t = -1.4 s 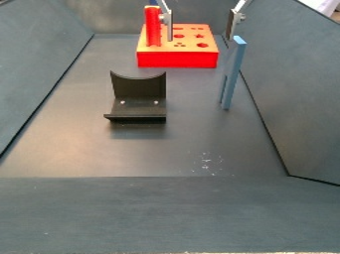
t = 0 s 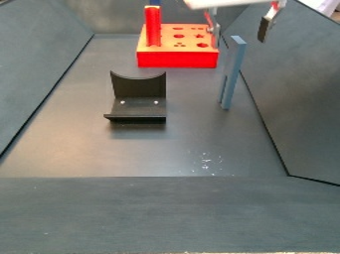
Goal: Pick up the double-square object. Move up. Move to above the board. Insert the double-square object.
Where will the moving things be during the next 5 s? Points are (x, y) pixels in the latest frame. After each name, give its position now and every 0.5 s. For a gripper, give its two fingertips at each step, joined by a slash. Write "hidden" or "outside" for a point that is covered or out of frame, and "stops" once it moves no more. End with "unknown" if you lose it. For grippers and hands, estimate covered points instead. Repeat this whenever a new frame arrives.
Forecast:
blue double-square peg: (232, 72) (232, 71) (233, 70) (233, 69) (236, 53) (239, 30) (241, 9) (228, 1) hidden hidden hidden
gripper: (217, 47)/(257, 41) (222, 59)/(246, 55) (225, 57)/(242, 55) (226, 56)/(244, 54) (230, 37)/(248, 35) (230, 7)/(251, 6) outside outside outside outside outside

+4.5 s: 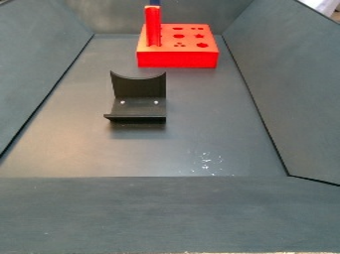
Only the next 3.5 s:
blue double-square peg: hidden hidden (172, 1) (169, 1) (167, 3) (167, 8) (160, 11) (157, 14)

